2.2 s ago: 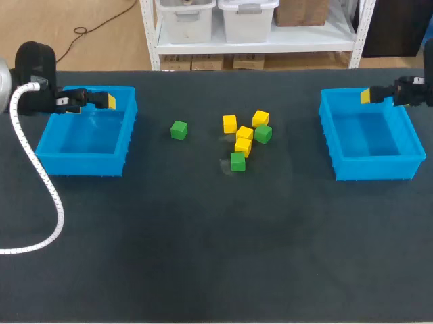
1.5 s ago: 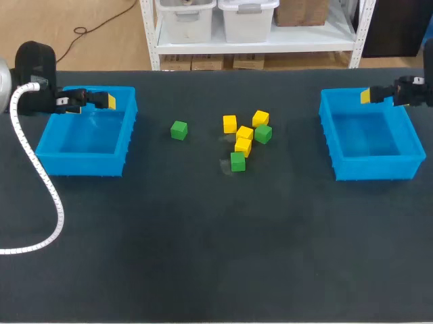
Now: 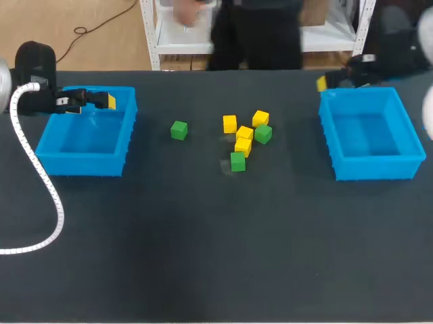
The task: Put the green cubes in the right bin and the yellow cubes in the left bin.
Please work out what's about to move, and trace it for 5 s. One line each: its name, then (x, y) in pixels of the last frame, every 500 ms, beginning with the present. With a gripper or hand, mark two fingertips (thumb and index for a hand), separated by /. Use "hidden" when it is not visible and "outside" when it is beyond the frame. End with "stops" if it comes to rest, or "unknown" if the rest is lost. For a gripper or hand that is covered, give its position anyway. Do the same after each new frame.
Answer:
green cube: (237, 161) (237, 161) (237, 161) (237, 161) (237, 161) (238, 162) (245, 142) (288, 109) (359, 110) (377, 127) (384, 140)
human hand: (202, 8)/(191, 24) (110, 13)/(100, 18) outside outside outside outside outside outside outside outside outside
robot's right gripper: (320, 88)/(352, 84) (259, 110)/(296, 109) (232, 145)/(269, 139) (224, 159)/(261, 157) (219, 166)/(256, 161) (225, 170)/(254, 165) (231, 157)/(244, 155) (275, 108)/(289, 109) (351, 115)/(365, 119) (363, 90)/(396, 93) (313, 43)/(353, 29)

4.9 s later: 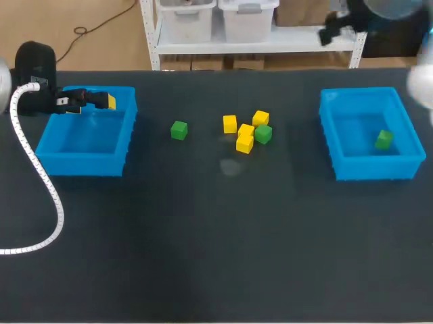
green cube: (263, 134) (263, 134) (263, 134) (263, 134) (263, 134) (264, 134) (265, 133) (268, 130) (272, 115) (303, 78) (351, 82)
robot's right gripper: (327, 43)/(368, 32) (278, 77)/(307, 52) (274, 117)/(289, 90) (265, 127)/(284, 104) (263, 142)/(282, 121) (260, 142)/(279, 121) (254, 141)/(275, 122) (260, 133)/(269, 125) (259, 119)/(267, 112) (290, 67)/(301, 60) (350, 85)/(363, 80)

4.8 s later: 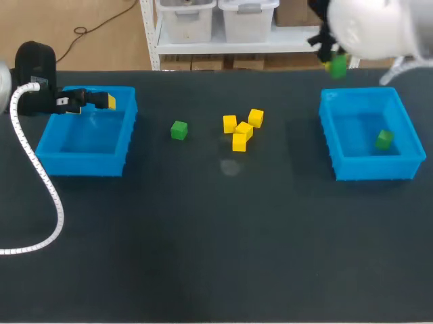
green cube: (338, 66) (372, 105) (367, 117) (363, 130) (363, 130) hidden hidden hidden hidden hidden (363, 130)
green cube: (179, 130) (179, 130) (179, 130) (179, 130) (179, 130) (179, 130) (179, 130) (179, 130) hidden hidden (263, 62)
robot's right gripper: (329, 66)/(341, 60) (362, 103)/(376, 99) (311, 83)/(344, 63) (229, 96)/(250, 68) (195, 105)/(210, 80) (180, 121)/(194, 98) (179, 131)/(193, 108) (176, 139)/(190, 115) (177, 137)/(184, 124) (193, 93)/(199, 84) (279, 45)/(290, 39)

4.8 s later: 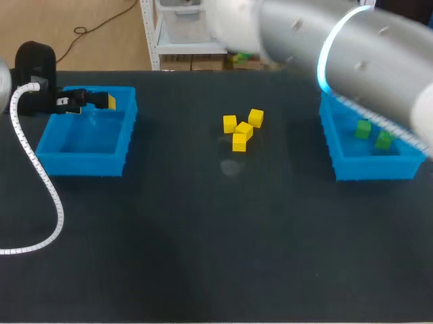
green cube: (242, 53) (295, 74) (348, 94) (364, 115) (355, 138) (350, 148) stops
robot's left gripper: (80, 110)/(112, 106) (80, 110)/(112, 106) (80, 110)/(112, 106) (80, 110)/(112, 106) (80, 110)/(112, 106) (80, 110)/(112, 106) (80, 110)/(112, 106) (120, 71)/(151, 77) (187, 58)/(211, 69) (225, 72)/(243, 89) (225, 83)/(238, 102)
robot's right gripper: (238, 56)/(247, 48) (332, 61)/(344, 58) (364, 102)/(377, 102) (360, 106)/(373, 106) (347, 108)/(383, 106) (346, 108)/(384, 106) stops

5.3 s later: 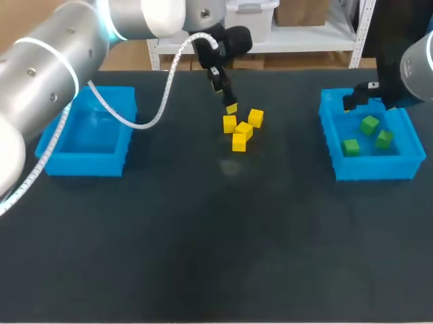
yellow cube: (230, 124) (230, 124) (230, 124) (230, 124) (230, 124) (223, 119) (194, 73) (140, 96) (85, 119) (95, 158) (95, 158)
robot's left gripper: (220, 92)/(231, 111) (222, 108)/(231, 130) (217, 110)/(227, 132) (219, 110)/(230, 132) (224, 111)/(235, 135) (224, 118)/(227, 126) (193, 71)/(199, 80) (124, 85)/(136, 93) (78, 119)/(93, 123) (107, 77)/(144, 91) (219, 74)/(251, 88)

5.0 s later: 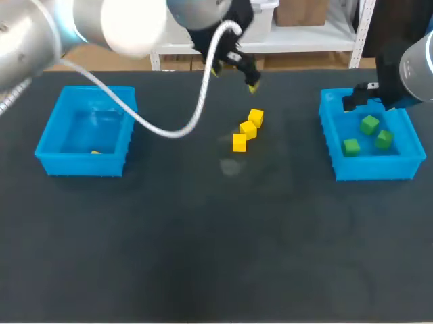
yellow cube: (239, 142) (239, 142) (239, 142) (239, 142) (239, 142) (239, 142) (236, 137) (203, 107) (166, 99) (139, 114) (113, 130)
robot's left gripper: (219, 74)/(251, 88) (234, 106)/(254, 124) (235, 122)/(251, 143) (228, 128)/(245, 150) (226, 129)/(244, 151) (230, 133)/(247, 156) (231, 142)/(240, 153) (202, 109)/(211, 118) (124, 93)/(137, 100) (85, 114)/(112, 123) (165, 77)/(201, 96)

